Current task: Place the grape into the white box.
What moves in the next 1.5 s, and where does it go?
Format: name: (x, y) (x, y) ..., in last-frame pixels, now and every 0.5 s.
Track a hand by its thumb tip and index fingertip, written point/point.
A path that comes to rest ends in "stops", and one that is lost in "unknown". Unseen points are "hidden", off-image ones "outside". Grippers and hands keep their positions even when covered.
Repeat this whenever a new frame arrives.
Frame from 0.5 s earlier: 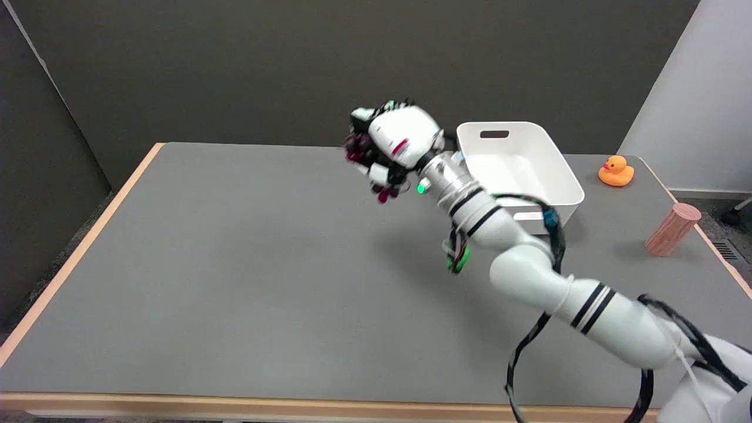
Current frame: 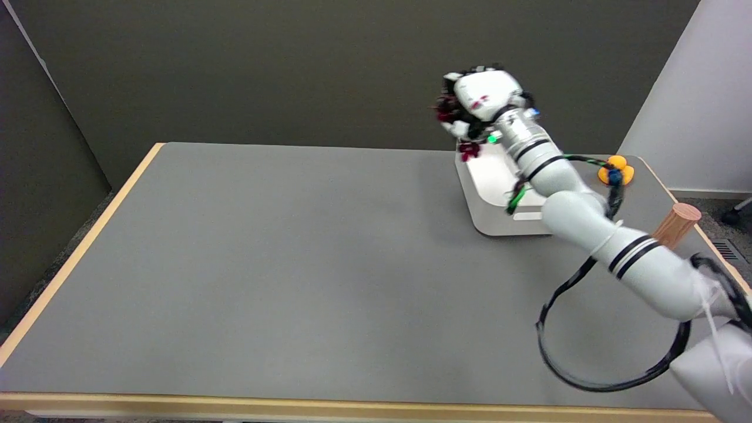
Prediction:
purple grape bunch: (458, 122) (536, 132) (541, 136) (522, 164)
white robot hand: (444, 123)/(447, 96) (529, 136)/(528, 106) (532, 140)/(531, 109) (506, 132)/(527, 85)

